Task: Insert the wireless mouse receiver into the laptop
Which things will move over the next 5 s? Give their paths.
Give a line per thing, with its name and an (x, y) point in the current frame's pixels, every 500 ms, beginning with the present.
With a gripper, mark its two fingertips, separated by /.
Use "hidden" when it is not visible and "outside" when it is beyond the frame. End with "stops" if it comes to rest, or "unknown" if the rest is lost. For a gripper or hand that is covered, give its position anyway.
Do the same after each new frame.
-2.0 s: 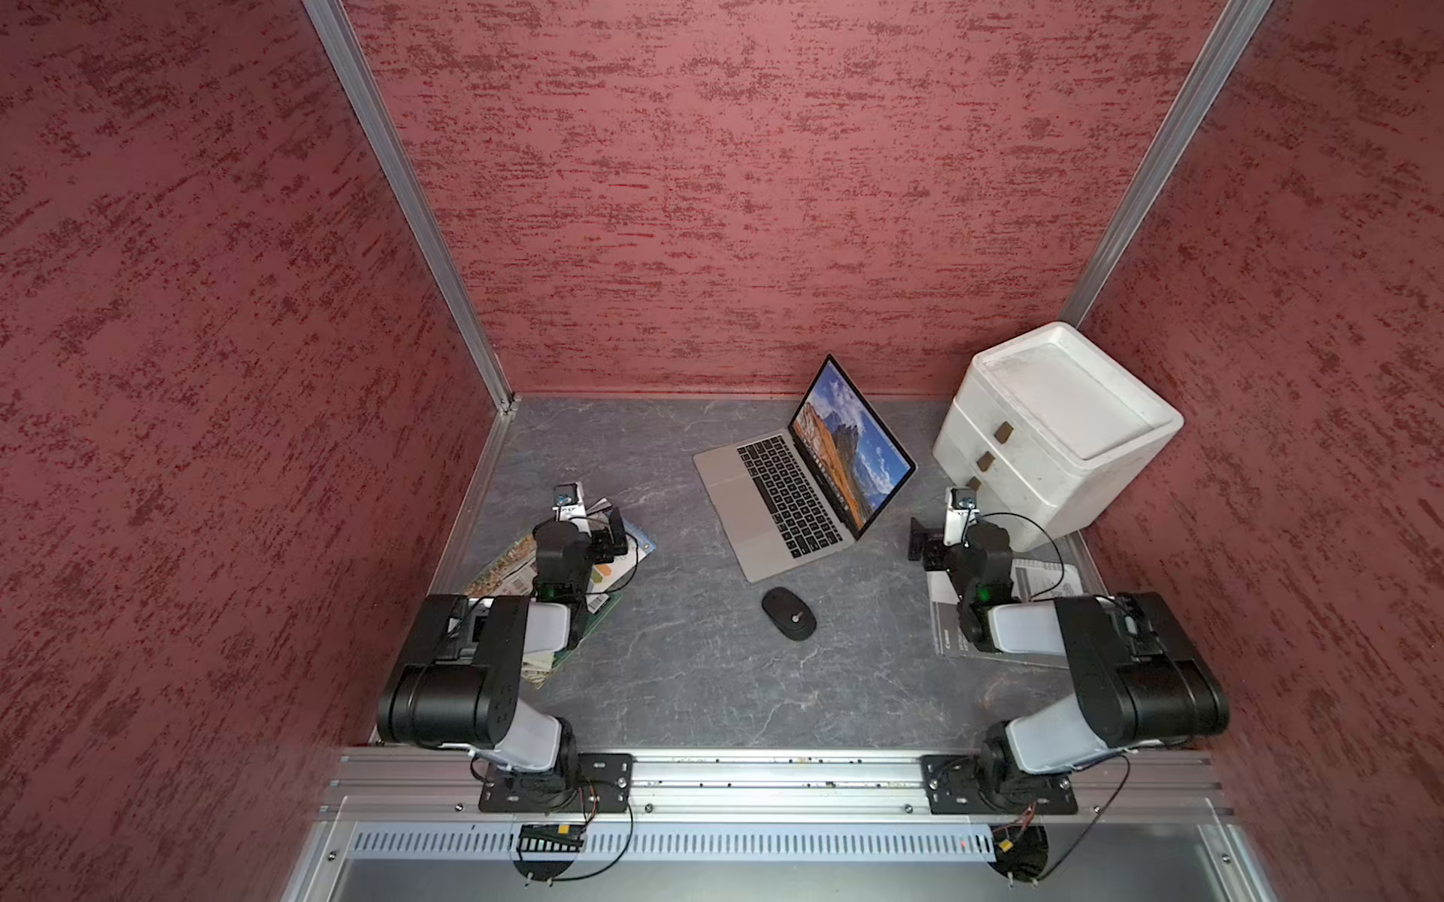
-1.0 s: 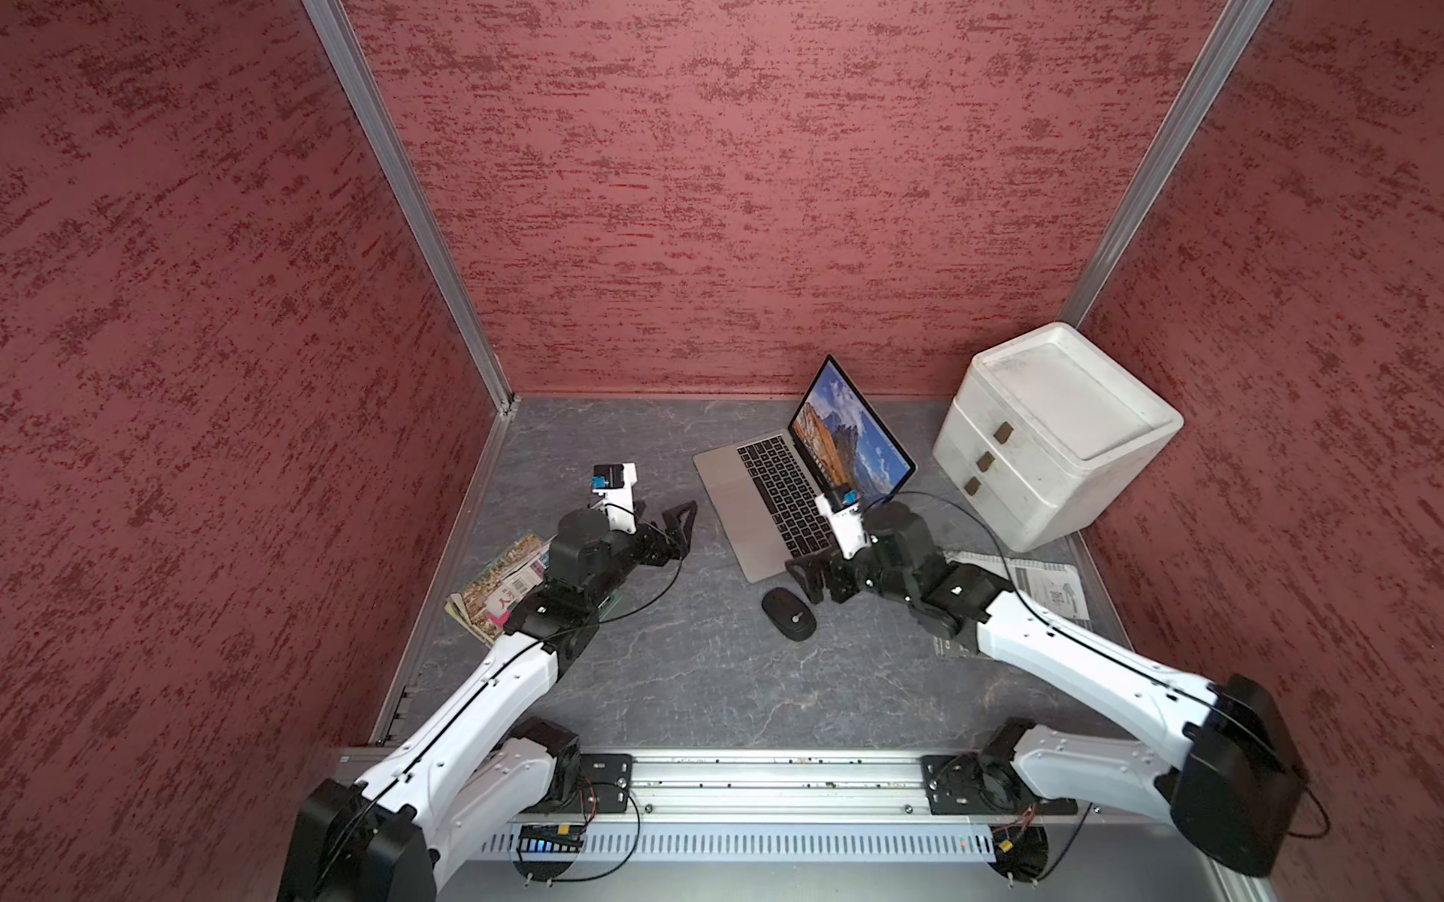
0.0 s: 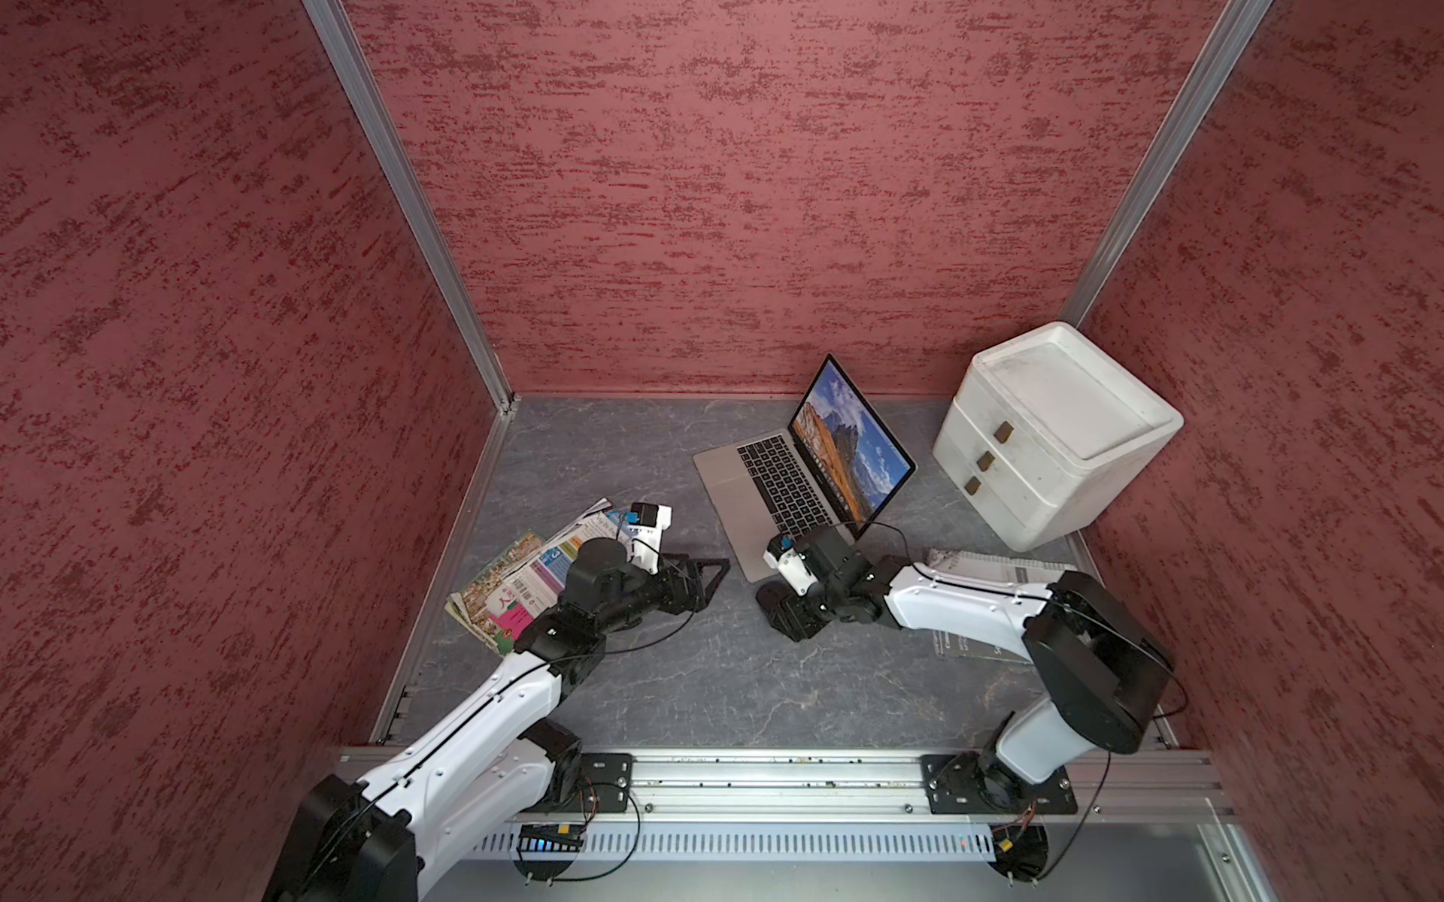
black wireless mouse: (785, 611) (780, 590) (775, 569) (769, 548) (756, 593) (754, 593) (753, 594) (752, 599) (722, 612) (727, 614) (735, 608)
black curved battery cover: hidden hidden hidden hidden (772, 602) (770, 602) (769, 603) (767, 610) (733, 656) (712, 676) (706, 681)
robot's left gripper: (689, 557)/(728, 564) (745, 542)/(763, 552) (775, 524)/(778, 534) (768, 535)/(775, 525) (738, 593)/(745, 563) (739, 597)/(746, 566) (736, 595)/(743, 564) (733, 596)/(739, 566) (706, 619)/(717, 589) (705, 626)/(718, 595) (723, 618)/(736, 587)
robot's right gripper: (773, 618)/(797, 601) (771, 548)/(775, 547) (777, 555)/(772, 553) (780, 565)/(784, 553) (747, 617)/(776, 586) (739, 597)/(767, 576) (741, 604)/(768, 583) (744, 605)/(759, 594) (759, 639)/(785, 618) (744, 601)/(769, 593) (736, 612)/(749, 608)

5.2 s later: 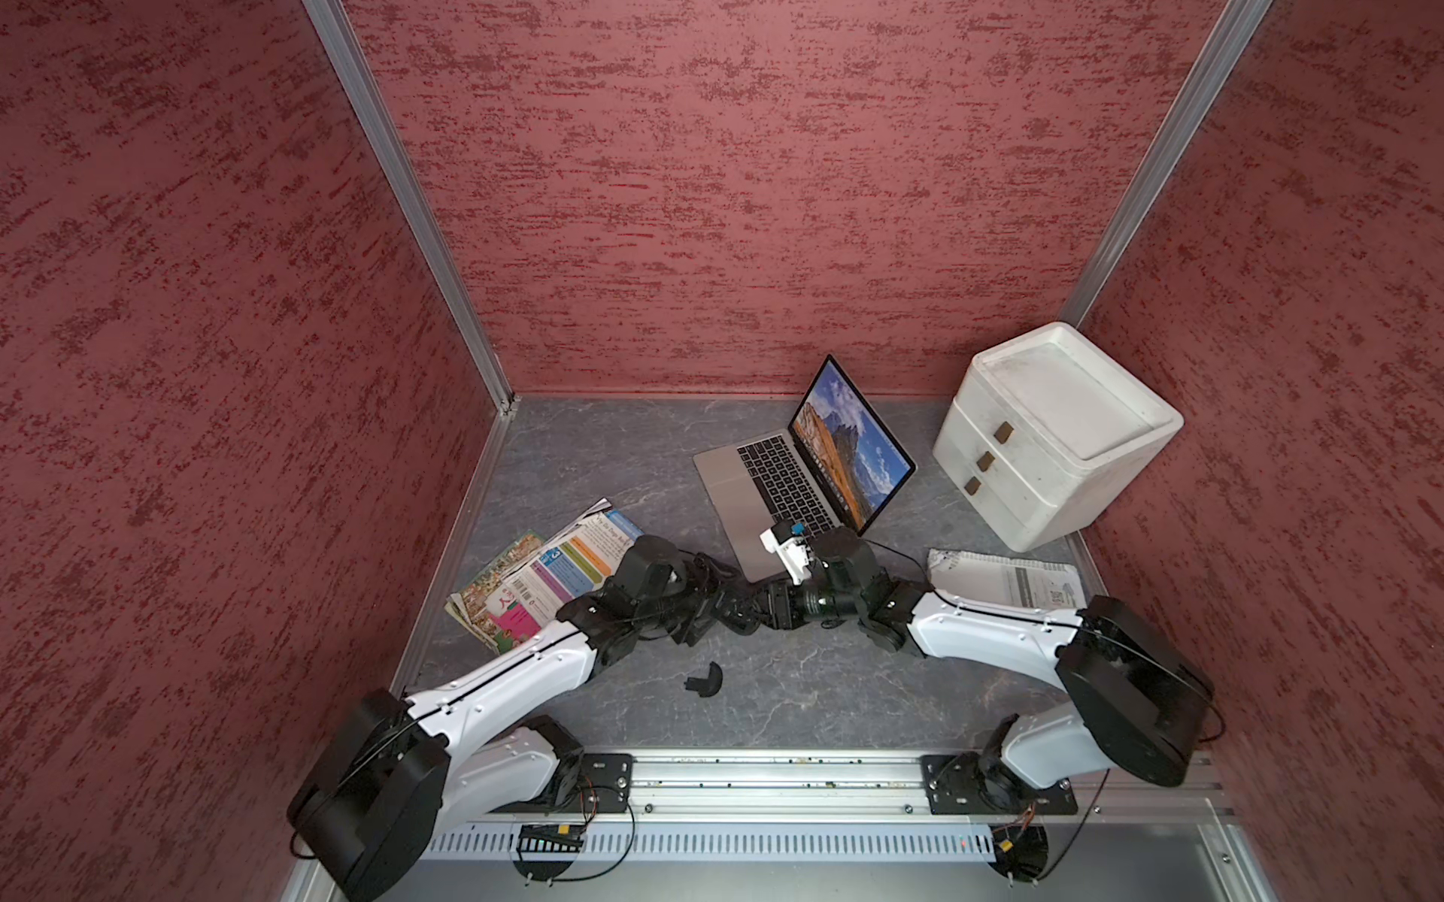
black wireless mouse: (736, 604) (745, 566) (747, 562) (754, 588) (758, 614) (757, 624) (755, 630) (753, 638) (750, 648) (736, 645) (713, 632)
tiny USB receiver: hidden (758, 575) (758, 578) (763, 604) (766, 630) (764, 639) (762, 644) (760, 647) hidden hidden hidden
robot's left gripper: (719, 611)/(739, 573) (734, 562)/(751, 543) (743, 548)/(747, 545) (744, 575)/(750, 568) (756, 616)/(763, 607) (755, 620)/(762, 610) (756, 623)/(763, 613) (757, 629)/(765, 620) (756, 625)/(765, 617) (732, 632)/(741, 623) (682, 606)/(693, 598)
robot's right gripper: (738, 603)/(747, 601) (754, 558)/(758, 560) (759, 555)/(759, 560) (797, 589)/(809, 563) (787, 640)/(797, 610) (781, 645)/(789, 615) (775, 647)/(782, 618) (763, 647)/(765, 636) (766, 639)/(766, 637) (794, 603)/(805, 588) (803, 634)/(833, 617)

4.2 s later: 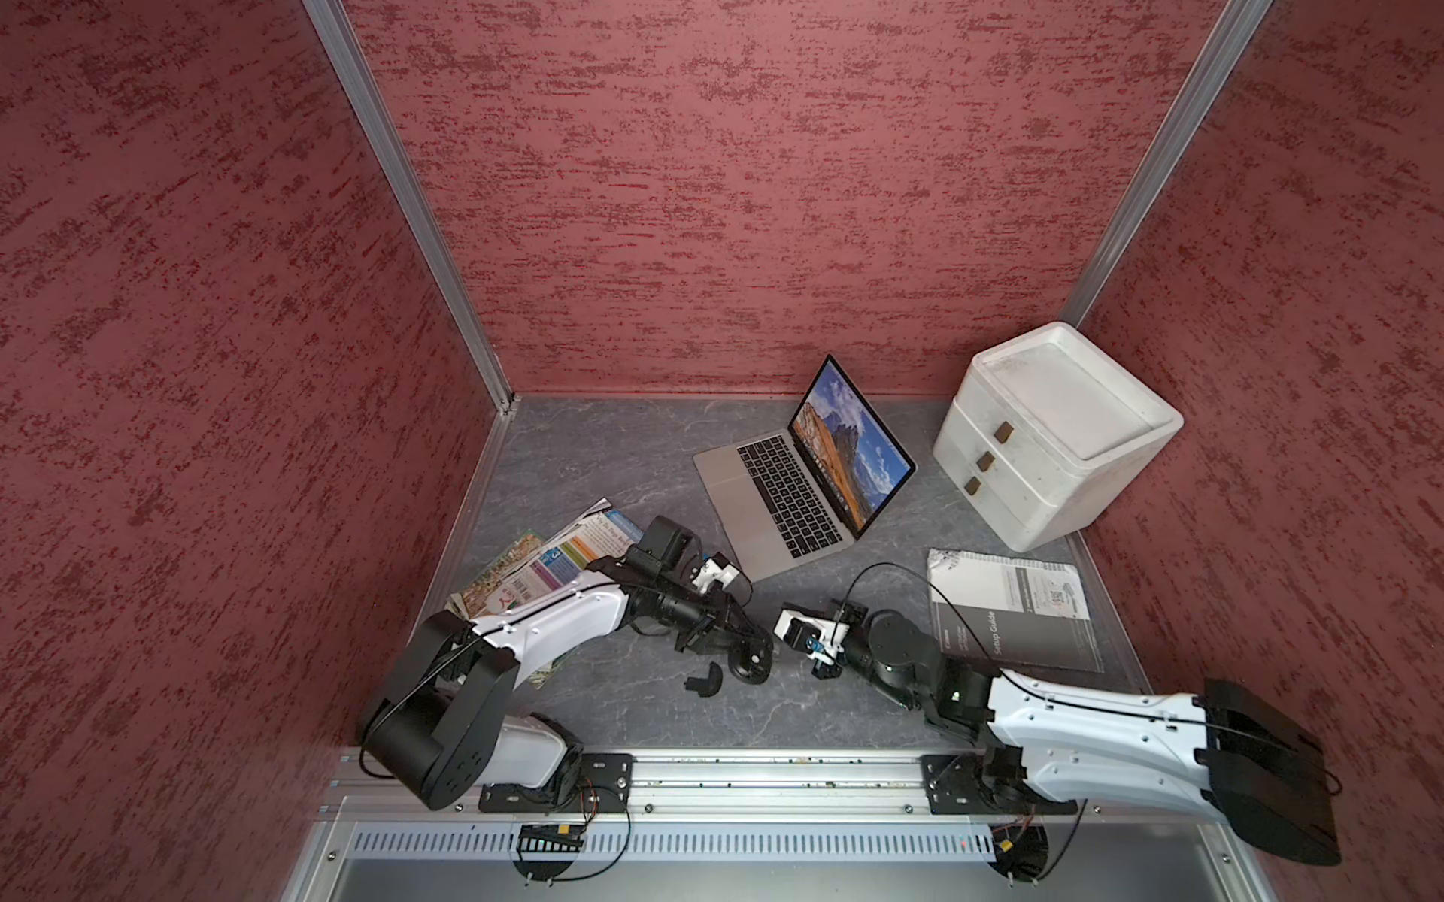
black wireless mouse: (749, 652) (727, 640) (704, 628) (681, 616) stops
robot's left gripper: (751, 647)/(760, 639) (708, 612)/(718, 604) (669, 615)/(686, 603) (637, 602)/(683, 580) (672, 601)/(712, 587) (679, 606)/(714, 592) (738, 625)/(759, 617) (773, 626)/(783, 622) (782, 627)/(785, 625) stops
robot's right gripper: (784, 609)/(784, 608) (803, 597)/(834, 577) (794, 654)/(816, 631) (799, 677)/(803, 646) (796, 673)/(798, 652) (796, 666)/(797, 657) (784, 631)/(786, 622) (783, 630)/(785, 621) (785, 632)/(787, 624) (789, 633)/(791, 624) (783, 643)/(790, 610)

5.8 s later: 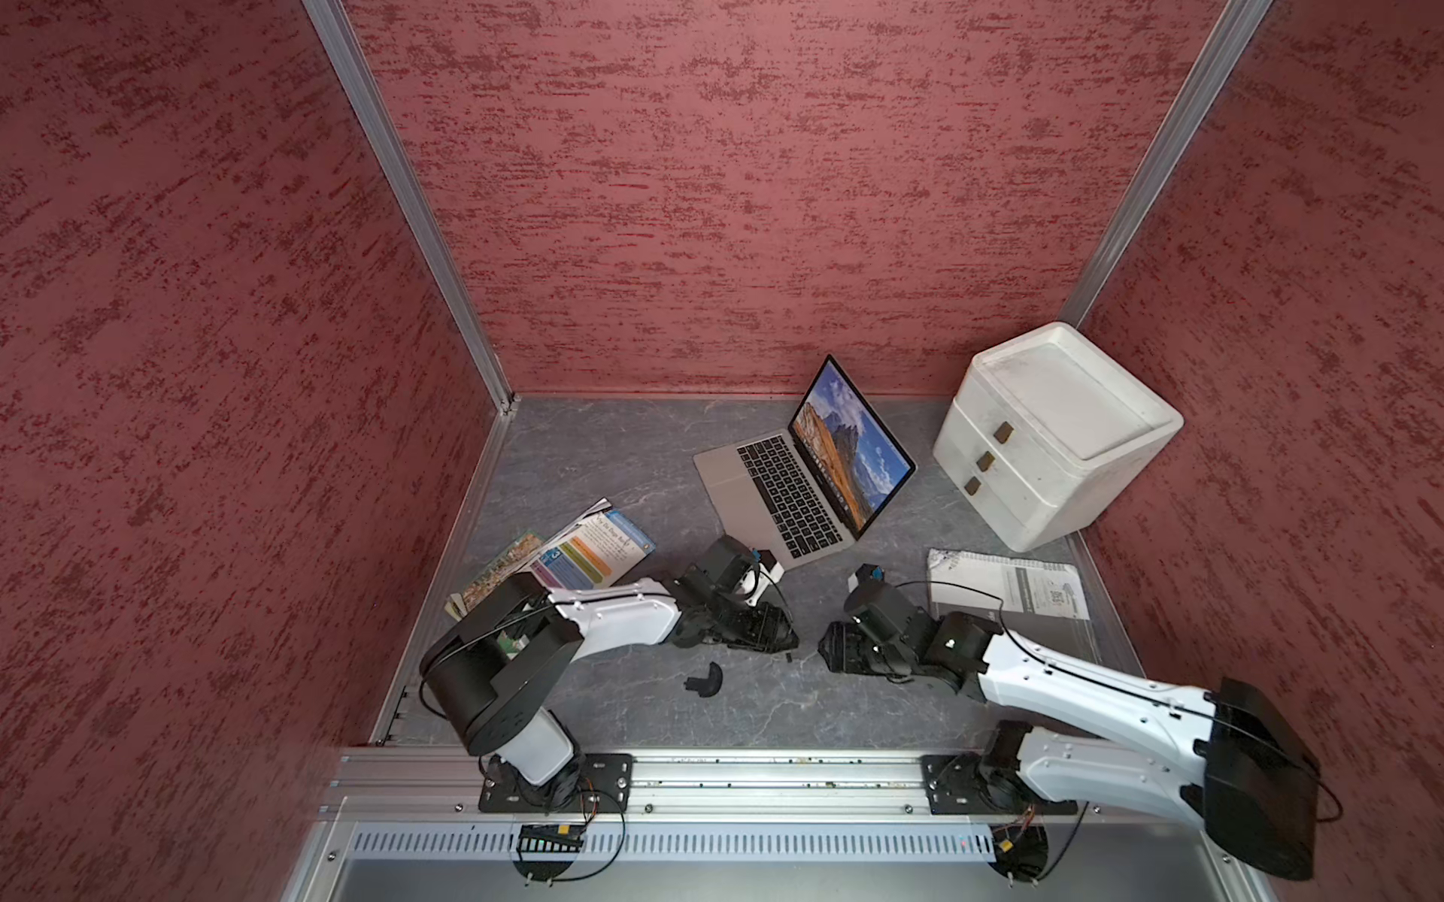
robot's left gripper: (775, 640)/(797, 644) (788, 650)/(809, 655) (794, 674)/(814, 678) (731, 623)/(755, 621) (709, 622)/(733, 616) (703, 616)/(727, 609) (708, 574)/(730, 565) (710, 550)/(734, 537) (711, 541)/(733, 529) stops
robot's right gripper: (821, 646)/(855, 649) (828, 649)/(862, 658) (829, 661)/(860, 666) (791, 672)/(817, 669) (788, 667)/(805, 664) (793, 665)/(802, 663) (817, 605)/(824, 603) (845, 581)/(851, 579) (840, 567)/(846, 566) stops

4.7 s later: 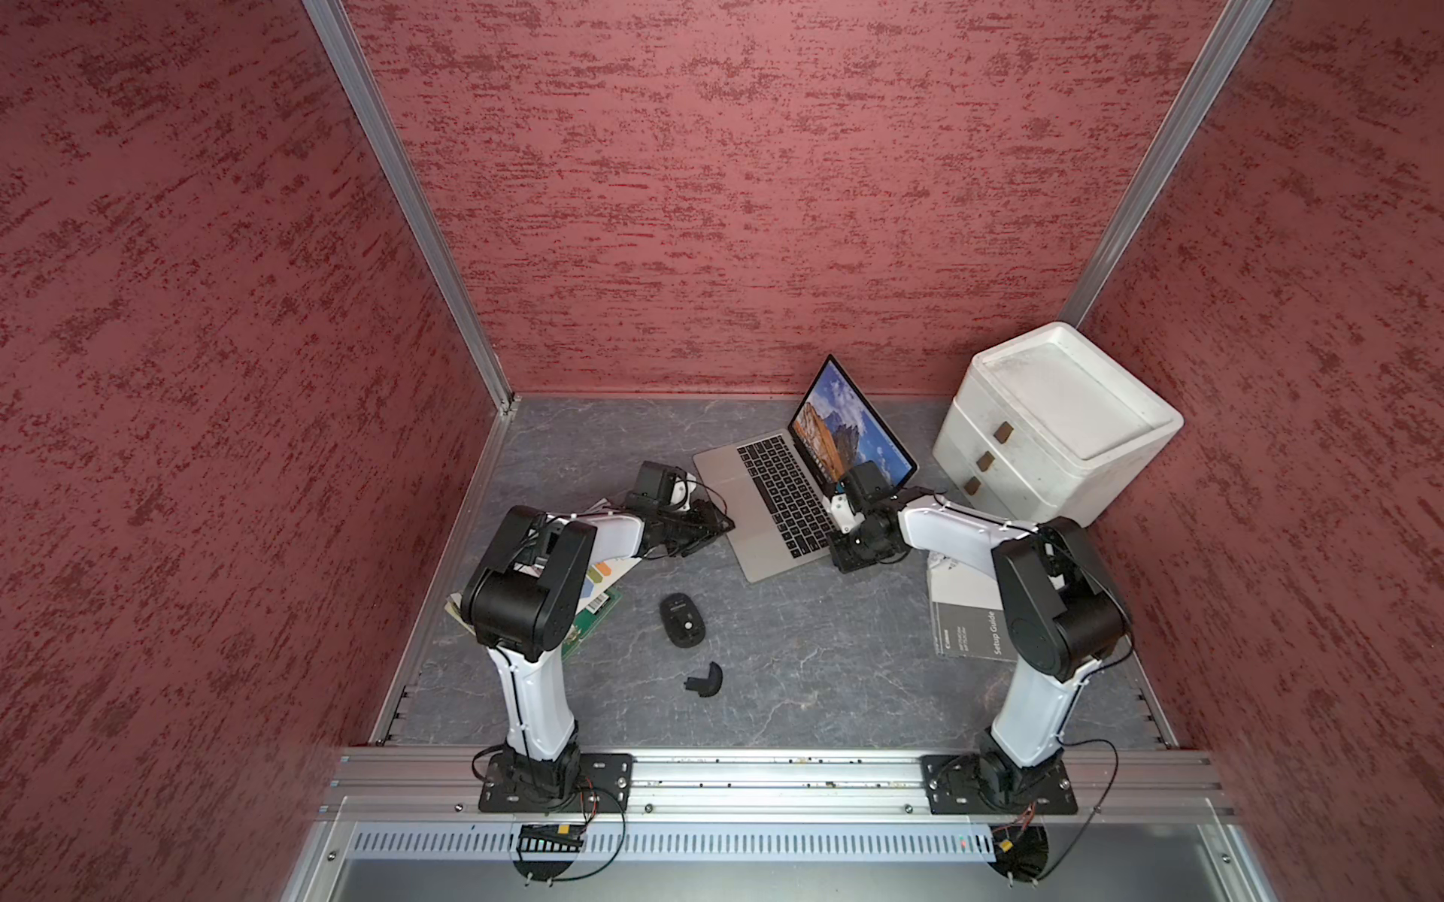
robot's left gripper: (713, 536)/(732, 525) (713, 535)/(731, 524) (713, 535)/(731, 524) (713, 535)/(731, 524) (711, 533)/(729, 523) (710, 533)/(729, 522) (709, 533)/(728, 521) (709, 533)/(727, 523) (713, 534)/(730, 524) (691, 516)/(718, 505) (638, 590)/(666, 571)
robot's right gripper: (837, 560)/(843, 558) (837, 560)/(843, 558) (837, 560)/(842, 559) (833, 560)/(839, 559) (829, 557)/(835, 555) (823, 557)/(844, 552) (841, 565)/(848, 565) (836, 560)/(838, 560) (832, 554)/(834, 554) (787, 588)/(810, 578) (704, 701)/(710, 670)

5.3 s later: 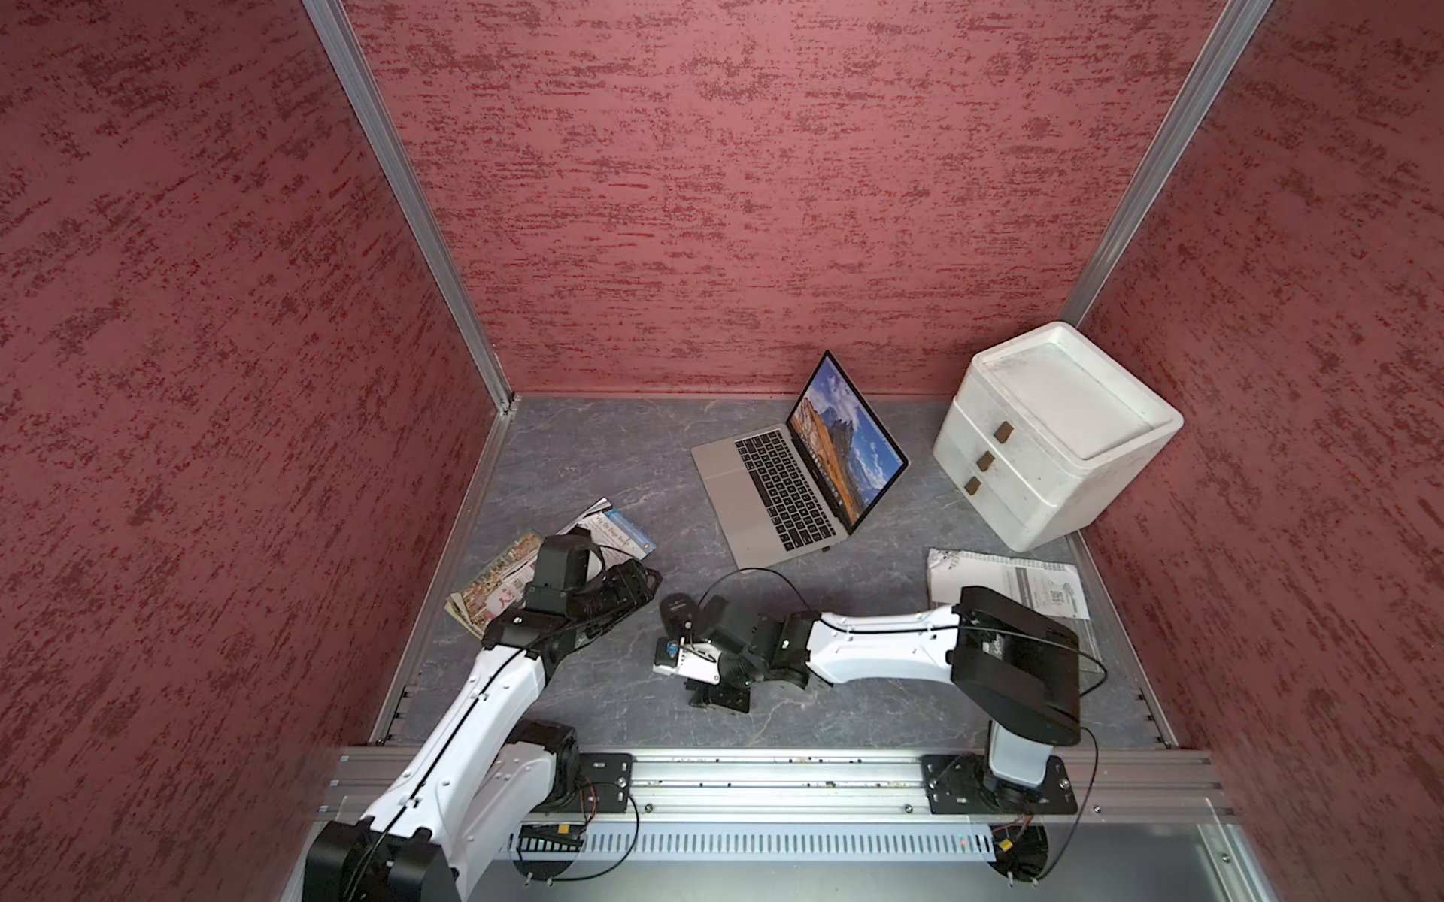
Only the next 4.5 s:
black curved battery cover: (706, 681) (706, 681) hidden (711, 658) (720, 647) (726, 640) (738, 598) (746, 574) (754, 580) (768, 593)
robot's left gripper: (631, 598)/(659, 577) (627, 604)/(656, 584) (654, 640)/(678, 622) (691, 673)/(709, 657) (710, 655)/(719, 643) (720, 644)/(721, 644) (719, 589)/(719, 588) (725, 570)/(725, 570) (718, 575)/(721, 561) (642, 628)/(674, 600)
robot's right gripper: (692, 703)/(696, 674) (695, 690)/(699, 671) (710, 683)/(714, 671) (718, 668)/(723, 657) (717, 653)/(722, 643) (720, 649)/(726, 638) (764, 563)/(785, 551) (751, 560)/(754, 561) (757, 563)/(757, 564) (777, 580)/(778, 580)

